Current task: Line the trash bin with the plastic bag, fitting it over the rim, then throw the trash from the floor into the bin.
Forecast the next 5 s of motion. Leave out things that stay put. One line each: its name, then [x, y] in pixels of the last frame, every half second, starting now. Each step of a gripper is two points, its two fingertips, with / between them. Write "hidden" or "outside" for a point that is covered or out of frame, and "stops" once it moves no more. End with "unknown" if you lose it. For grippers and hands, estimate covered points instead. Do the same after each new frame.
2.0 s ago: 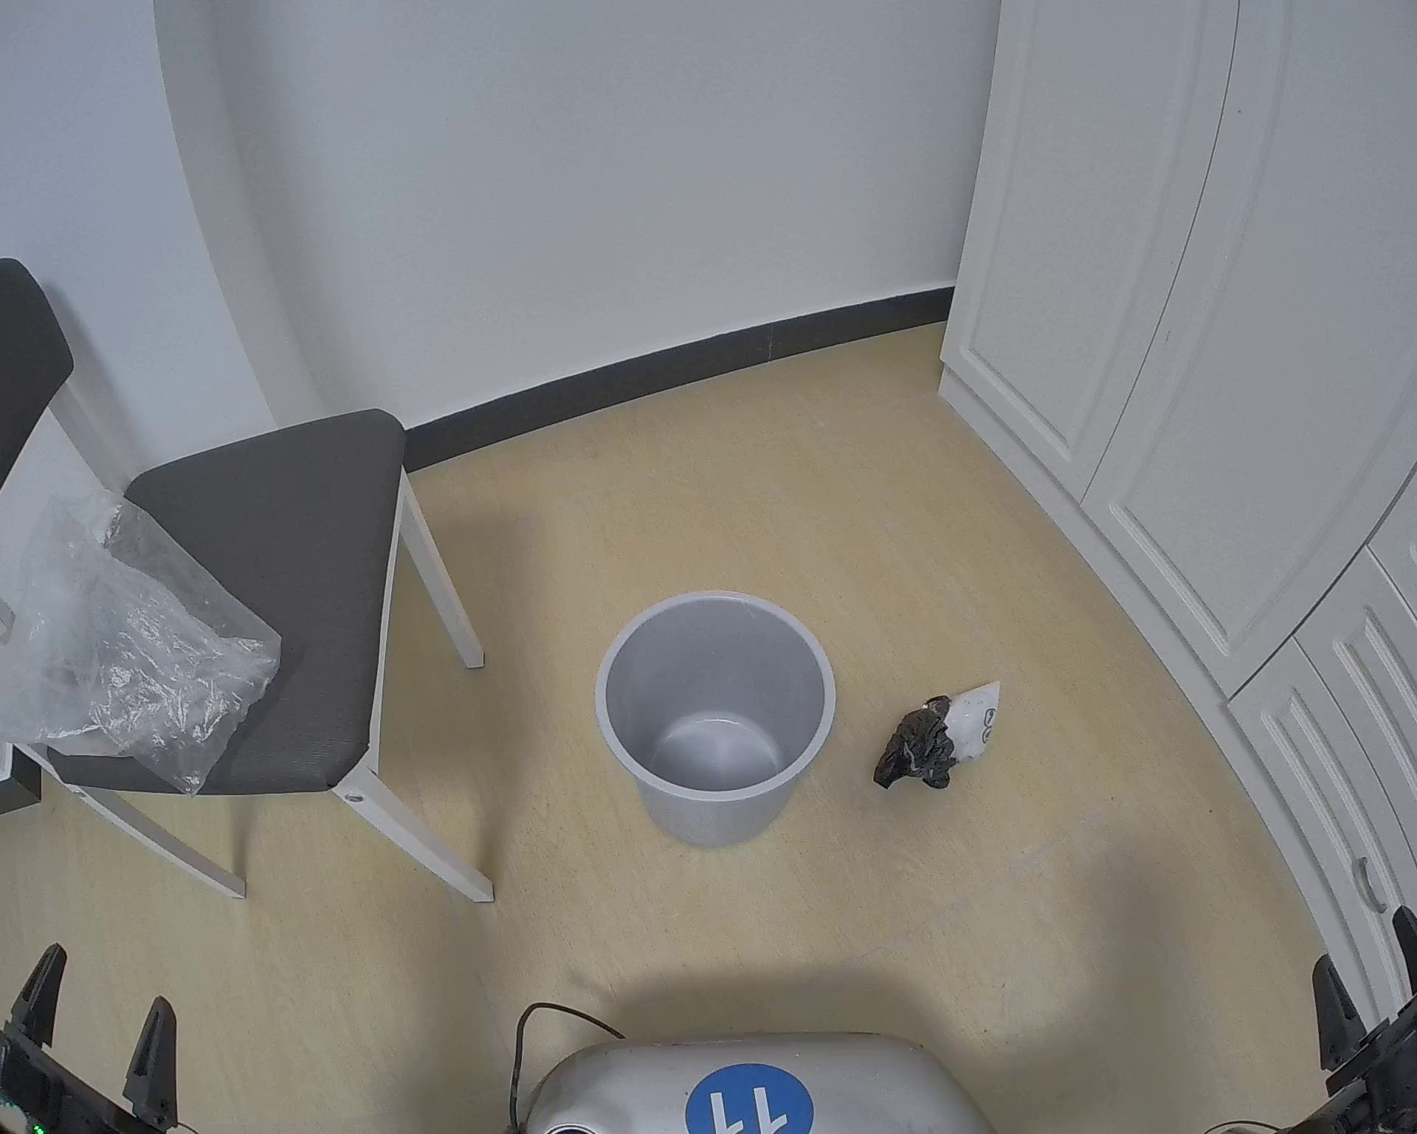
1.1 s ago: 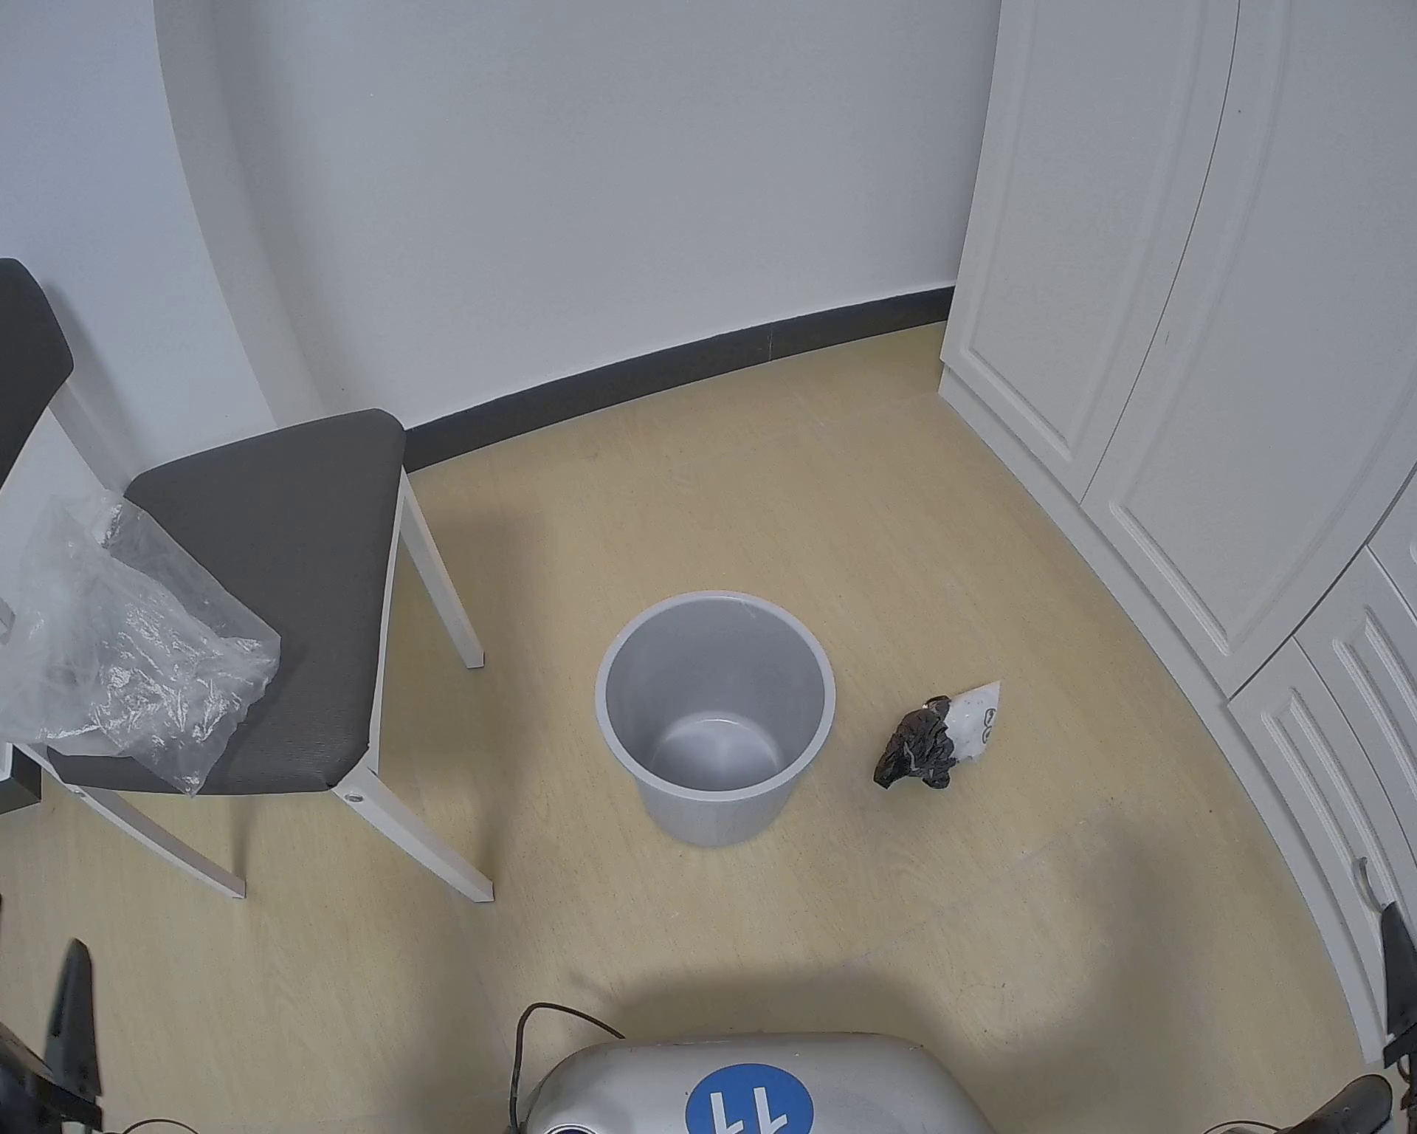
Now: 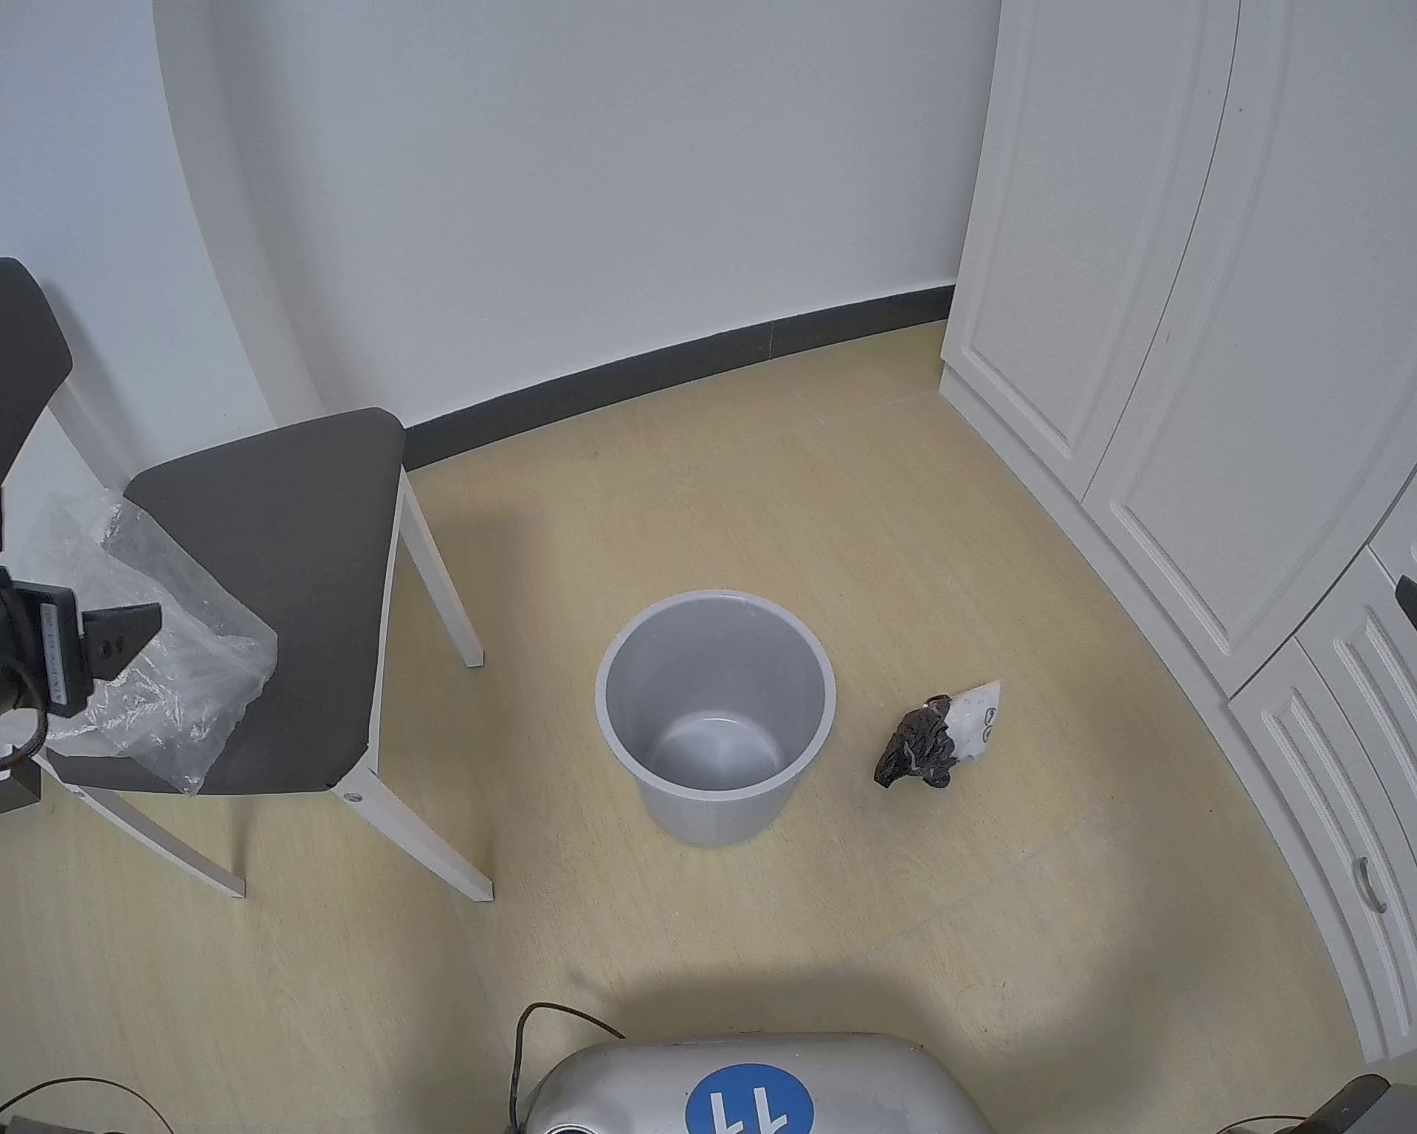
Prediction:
clear plastic bag: [133, 645] [133, 645] [133, 645] [133, 645] [133, 645] [127, 638] [141, 646] [237, 709] [333, 772] [439, 842] [552, 915]
robot's left gripper: [44, 596]/[154, 612] [96, 607]/[210, 637] [130, 647]/[246, 691] [160, 620]/[274, 670] [159, 632]/[264, 693] [195, 662]/[215, 674] [245, 632]/[252, 636] [329, 633]/[337, 641] [382, 789]/[389, 806] [455, 869]/[462, 891] [518, 973]/[524, 996]
robot's right gripper: [1403, 584]/outside [1390, 598]/outside [1384, 608]/outside [1378, 626]/outside [1375, 639]/outside [1382, 636]/outside [1371, 643]/outside [1318, 589]/[1361, 601] [1260, 611]/[1311, 618] [1216, 657]/[1270, 658] [1118, 602]/[1177, 652]

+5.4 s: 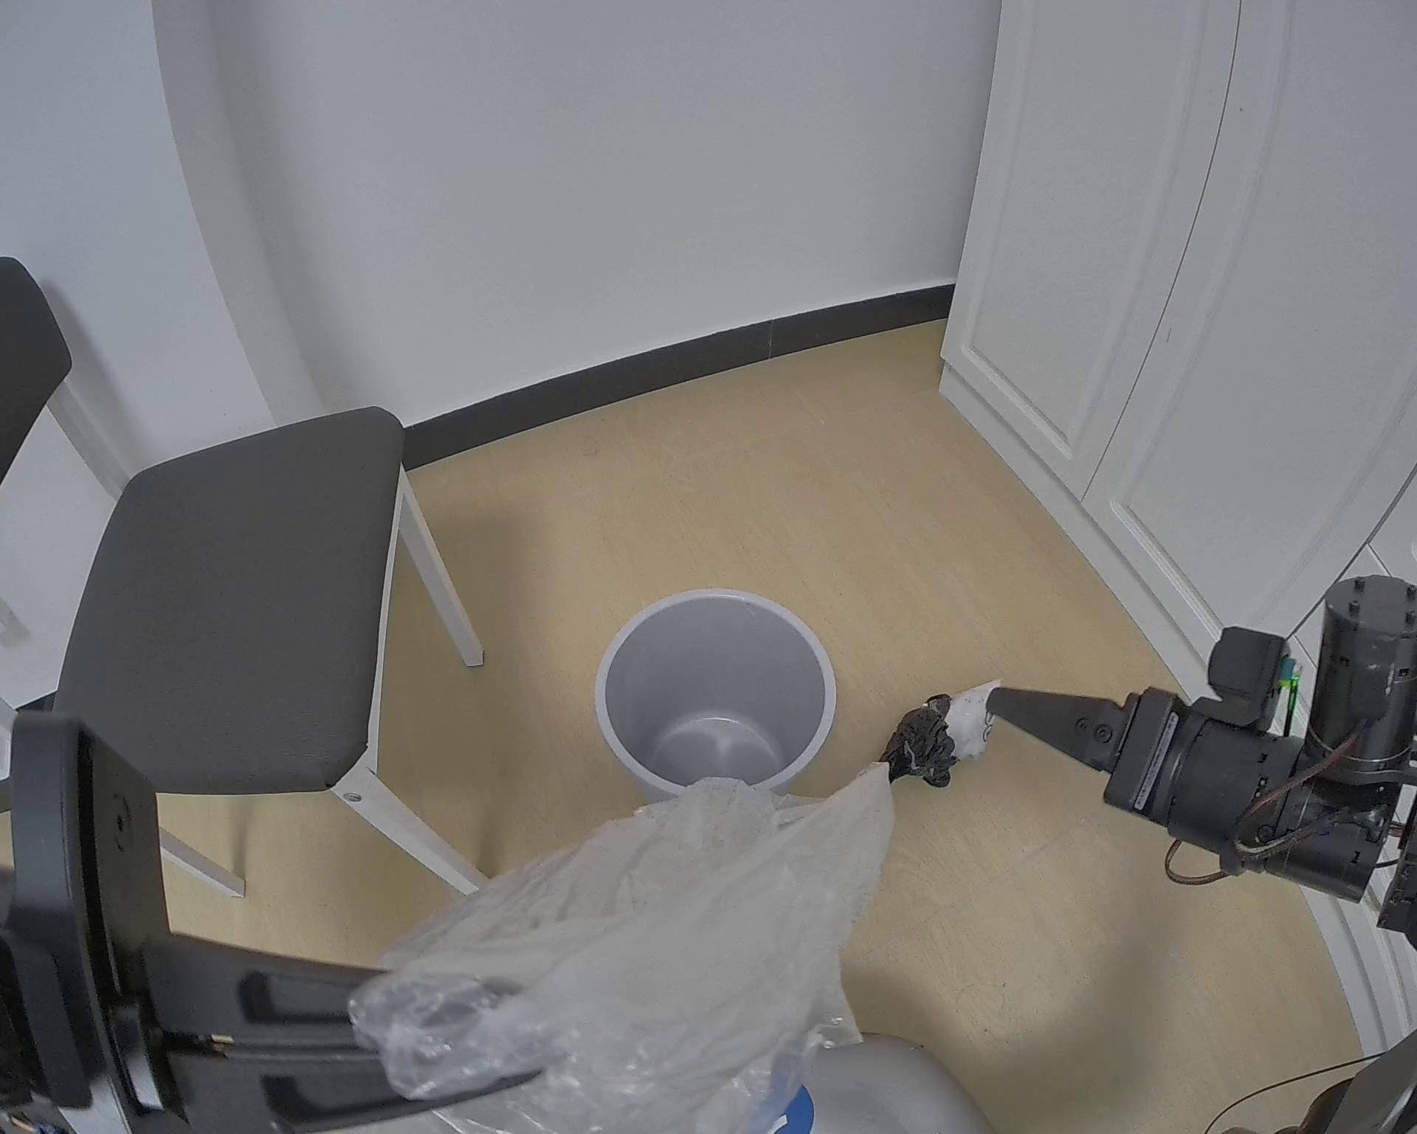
clear plastic bag: [642, 975] [672, 977] [677, 988] [708, 988] [716, 1005] [652, 967] [558, 881] [527, 837] [511, 804] [522, 777] [553, 750]
robot's left gripper: [545, 1011]/[553, 1037] [580, 1090]/[587, 1117] [586, 1087]/[593, 1116] [626, 1118]/outside outside [505, 816]/[515, 848] [406, 582]/[415, 614] [412, 537]/[421, 576] [400, 500]/[409, 542] [432, 409]/[442, 448] [491, 382]/[504, 422]
robot's right gripper: [995, 700]/[1074, 742] [949, 769]/[1024, 809] [971, 907]/[1041, 887] [986, 664]/[1051, 728] [906, 797]/[985, 812] [949, 971]/[1012, 914] [952, 1048]/[1005, 969] [903, 933]/[964, 904] [862, 900]/[932, 896] [857, 945]/[922, 926] [865, 981]/[913, 943]

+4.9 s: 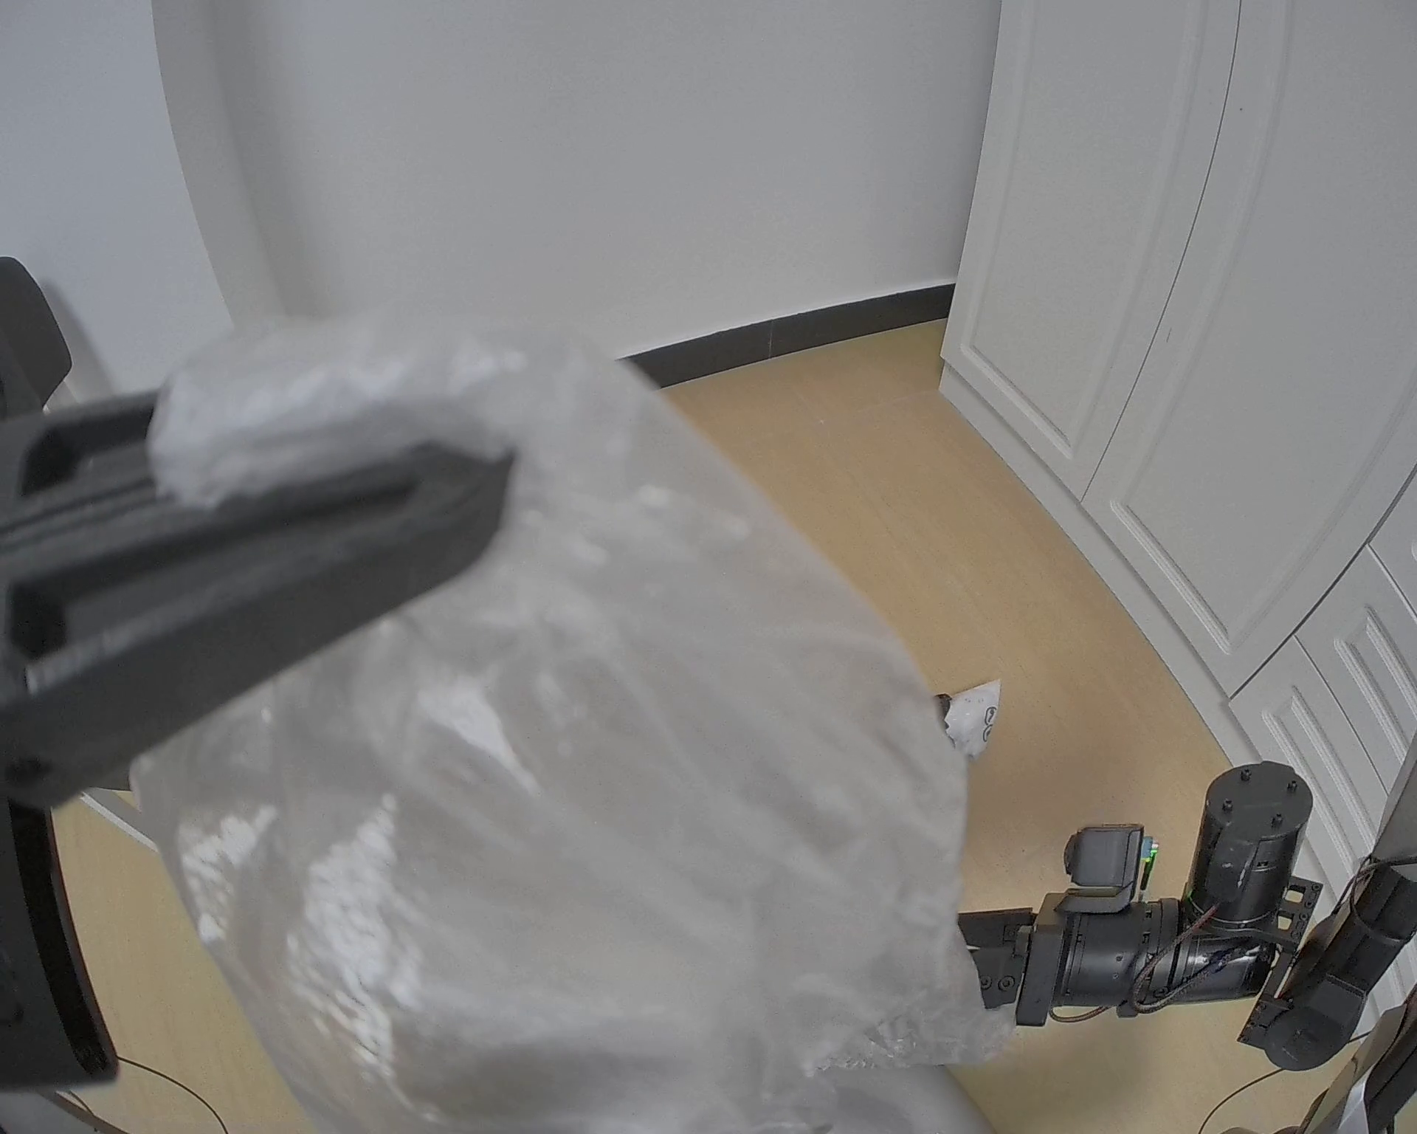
clear plastic bag: [553, 764] [550, 693] [585, 759] [638, 829] [711, 777] [813, 751] [852, 763] [852, 736] [849, 698] [841, 642] [793, 569]
robot's left gripper: [492, 411]/[504, 451] [495, 266]/[508, 304] [536, 431]/[551, 475] [506, 655]/[517, 684] [567, 649]/[578, 667] [588, 730]/[598, 741] [575, 860]/[583, 868] [621, 870]/[630, 876] [582, 885]/[700, 951] [654, 895]/[792, 955] [681, 880]/[827, 925]
robot's right gripper: [869, 962]/[917, 926] [851, 997]/[903, 961] [875, 967]/[889, 959] [916, 896]/[919, 896] [1020, 719]/[1022, 720] [1066, 668]/[1068, 670] [1097, 518]/[1100, 522] [1014, 464]/[1017, 467] [979, 492]/[983, 495] [844, 445]/[850, 449] [757, 319]/[764, 324]

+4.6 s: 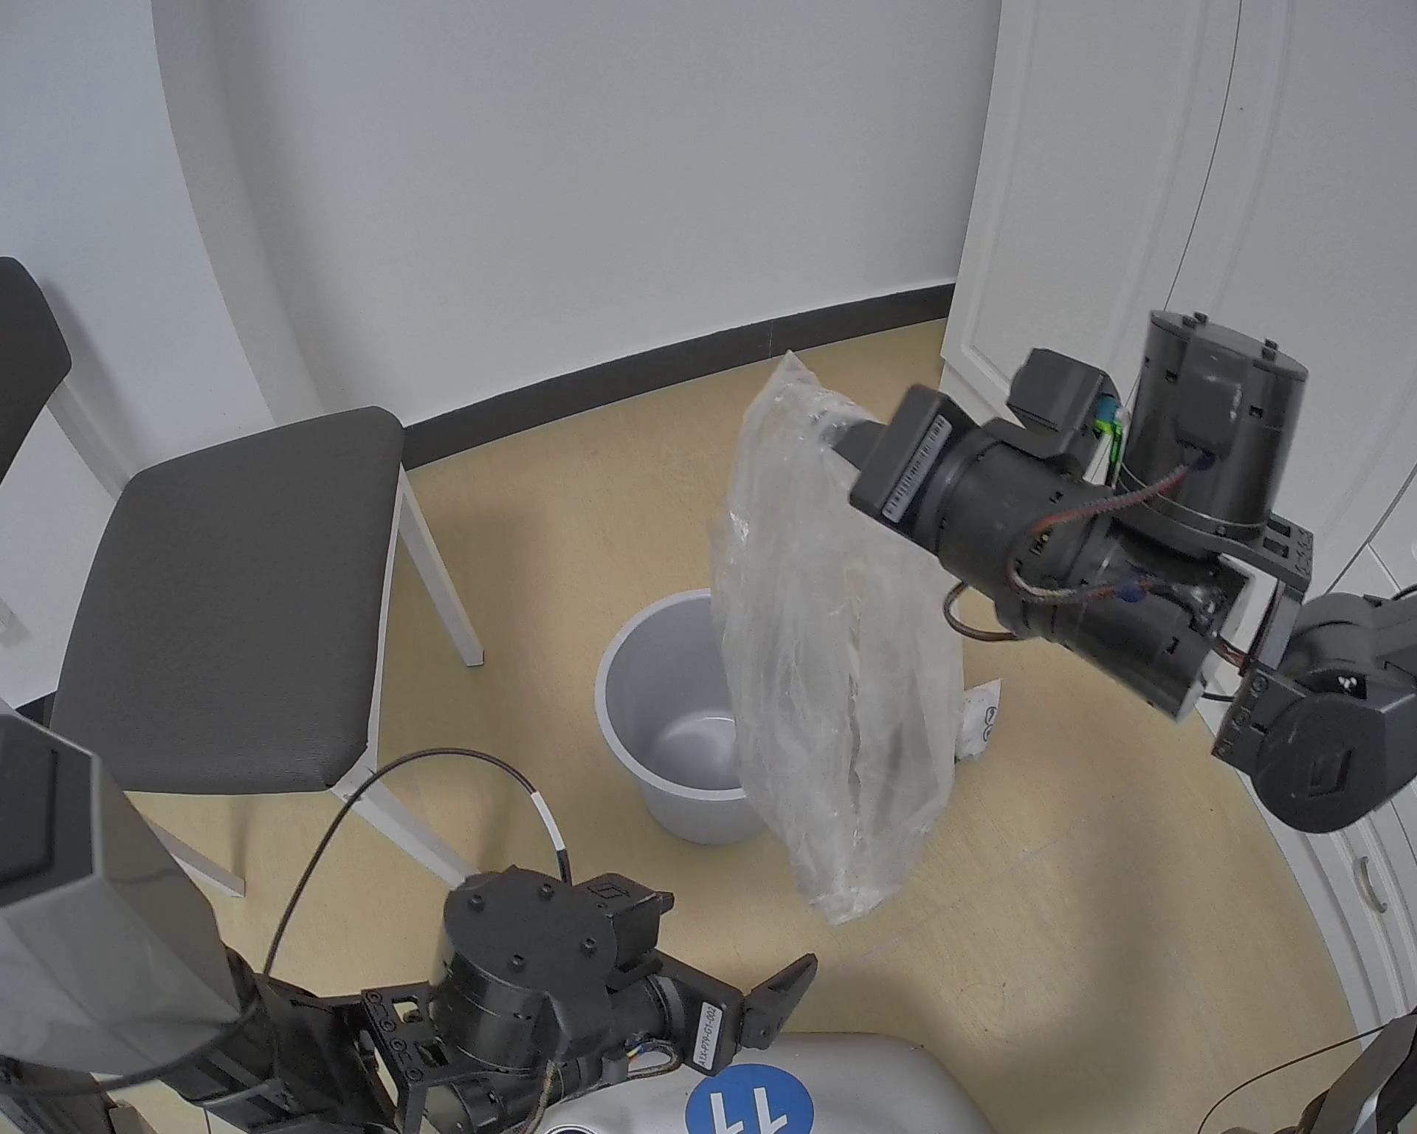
clear plastic bag: [839, 631] [782, 554] [726, 528] [694, 512] [667, 492] [658, 483] [658, 486] [721, 511] [764, 576] [758, 632] [753, 689]
robot's left gripper: [669, 901]/[806, 960] [681, 874]/[828, 914] [596, 802]/[734, 819] [559, 755]/[689, 759] [536, 738]/[660, 733] [568, 763]/[640, 762] [598, 741]/[604, 741] [558, 688]/[565, 688] [552, 639]/[560, 642] [536, 641]/[543, 644] [517, 755]/[523, 758]
robot's right gripper: [815, 420]/[821, 424] [748, 305]/[755, 310] [720, 272]/[728, 277] [691, 218]/[700, 224] [666, 165]/[676, 171] [671, 155]/[681, 162] [715, 225]/[724, 230] [916, 395]/[923, 399] [1034, 492]/[1040, 494] [1055, 560]/[1060, 562] [1033, 574]/[1038, 575]

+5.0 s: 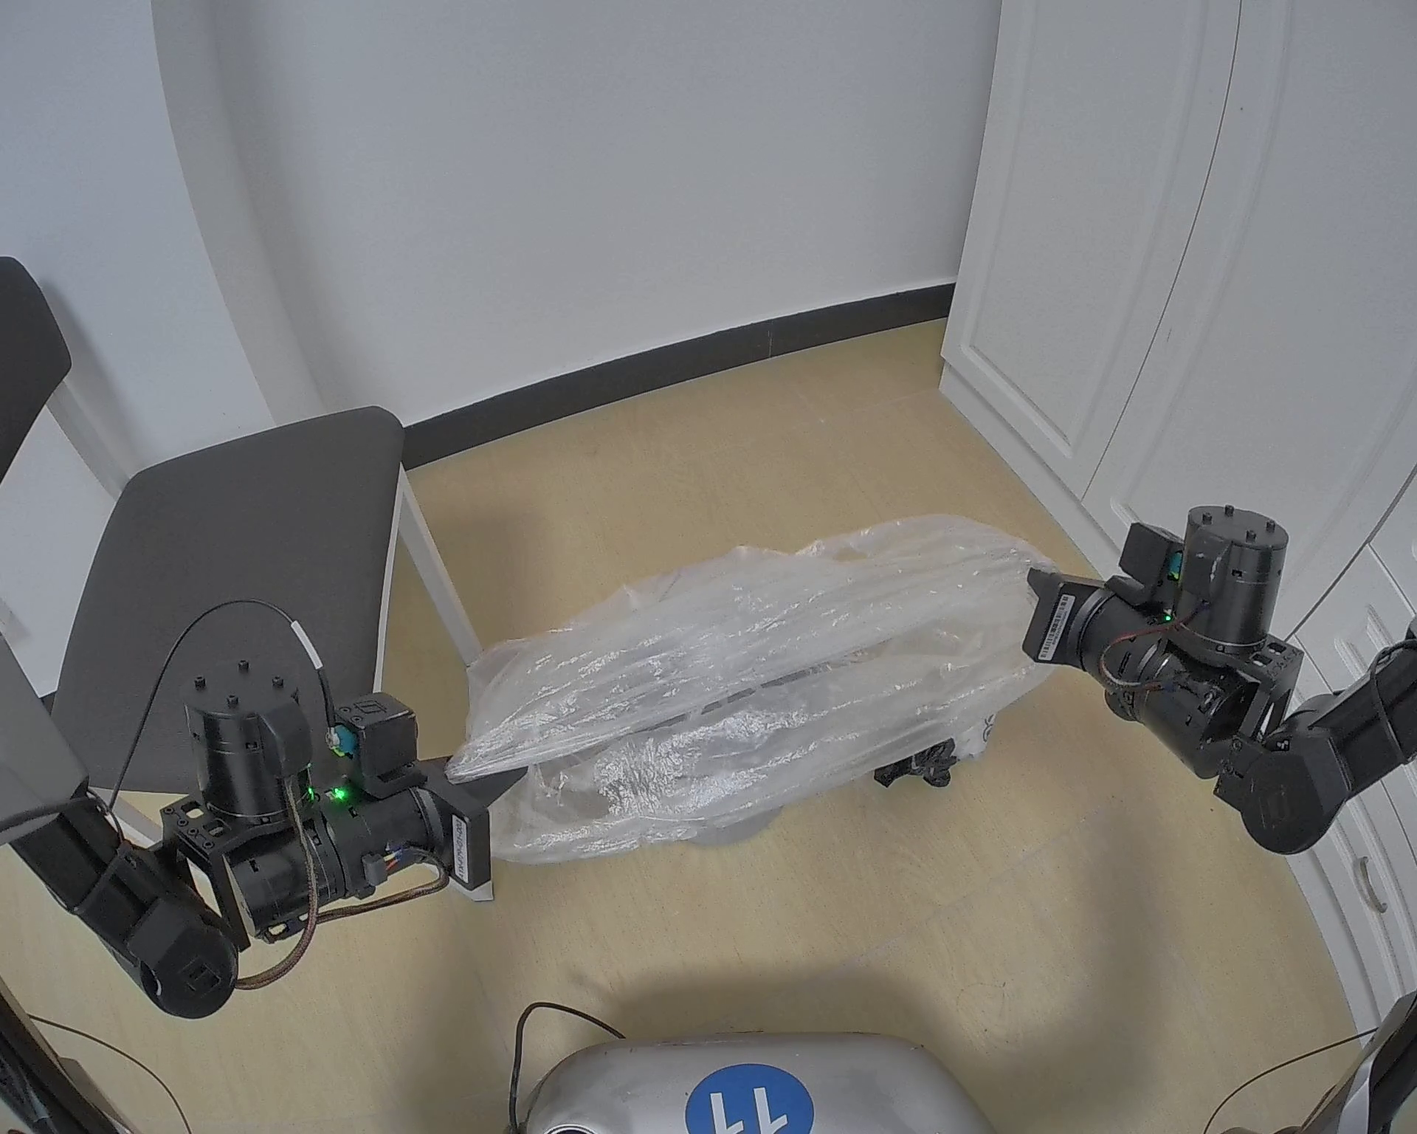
clear plastic bag: [753, 689] [739, 728] [727, 746] [720, 731] [725, 715] [744, 734] [756, 754] [768, 711] [757, 656] [724, 658] [719, 685]
robot's left gripper: [517, 755]/[523, 758] [493, 758]/[499, 761] [474, 747]/[480, 750] [457, 737]/[463, 739] [455, 726]/[461, 728] [527, 736]/[534, 740] [586, 755]/[593, 759] [627, 686]/[634, 688] [591, 619]/[597, 619] [564, 630]/[570, 630] [570, 646]/[576, 646]
robot's right gripper: [1033, 574]/[1038, 575] [987, 678]/[993, 677] [1012, 710]/[1017, 708] [1027, 714]/[1032, 712] [1029, 657]/[1034, 656] [982, 676]/[988, 674] [945, 679]/[951, 677] [923, 654]/[928, 654] [905, 550]/[910, 553] [854, 586]/[858, 589] [824, 639]/[828, 642]

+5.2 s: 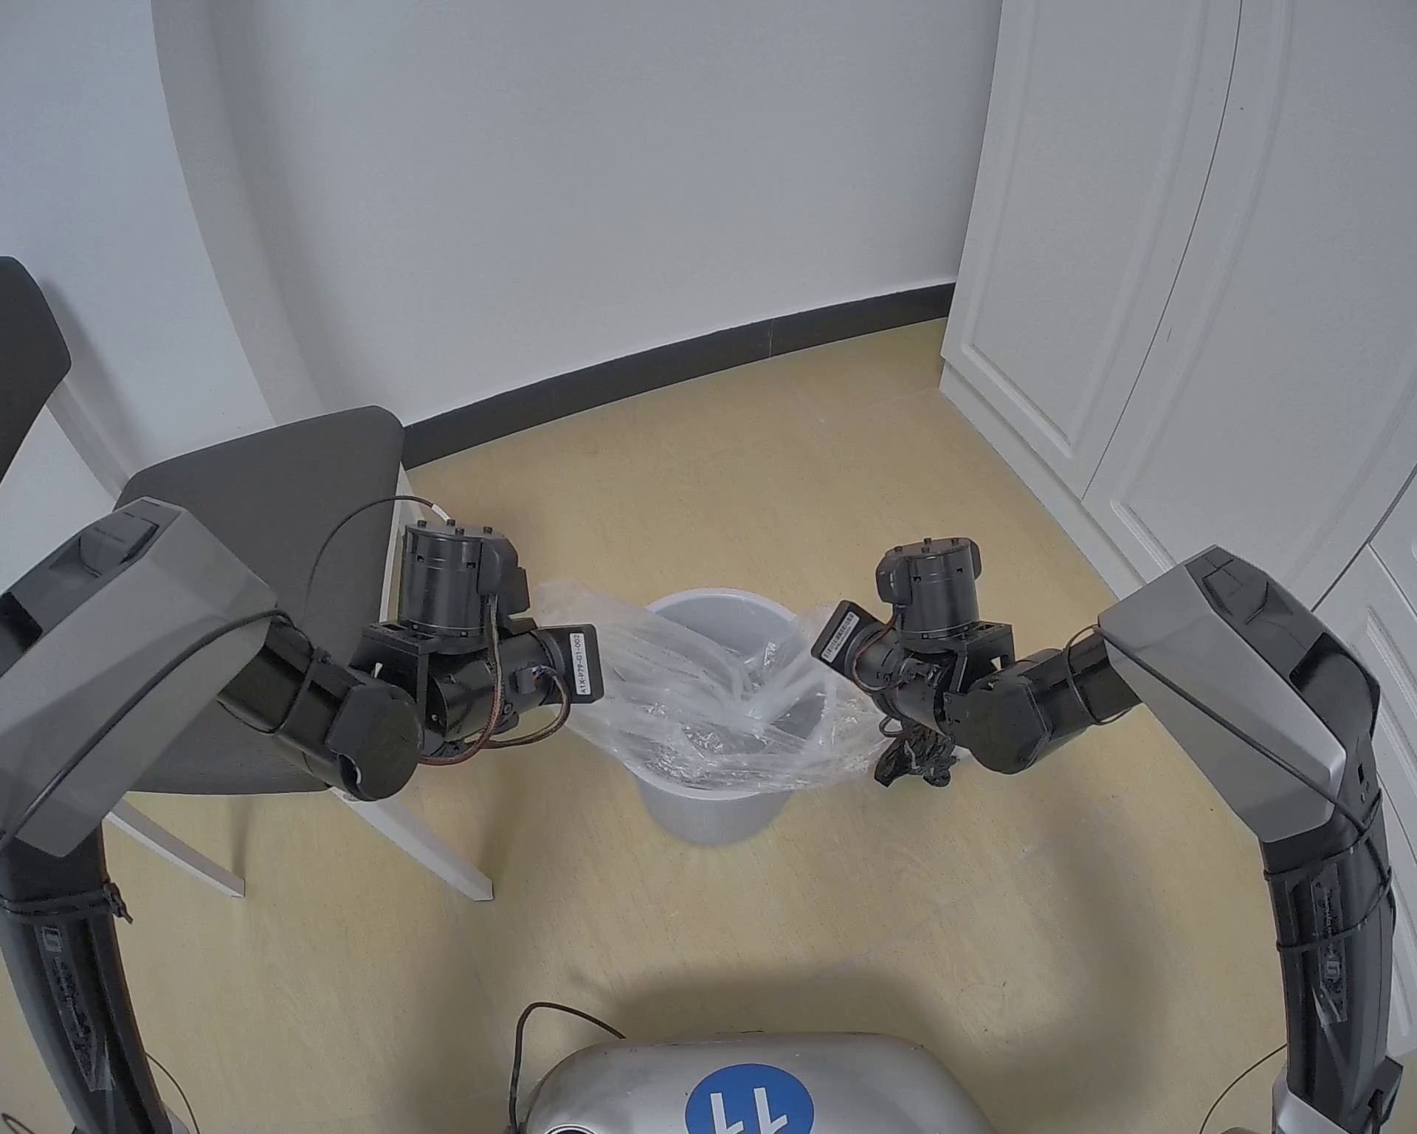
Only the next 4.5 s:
clear plastic bag: [717, 695] [737, 698] [748, 698] [731, 693] [726, 715] [730, 738] [731, 747] [739, 741] [729, 738] [720, 750]
robot's left gripper: [580, 645]/[586, 645] [615, 665]/[621, 664] [589, 689]/[595, 688] [528, 706]/[533, 706] [514, 726]/[519, 726] [516, 771]/[522, 772] [518, 776]/[523, 777] [536, 758]/[542, 759] [499, 767]/[504, 769] [486, 798]/[491, 800]
robot's right gripper: [835, 641]/[839, 644] [875, 640]/[878, 642] [901, 633]/[905, 635] [939, 628]/[943, 630] [956, 672]/[961, 673] [967, 704]/[971, 704] [968, 727]/[973, 727] [953, 715]/[957, 715] [978, 721]/[983, 720] [988, 735]/[992, 734]

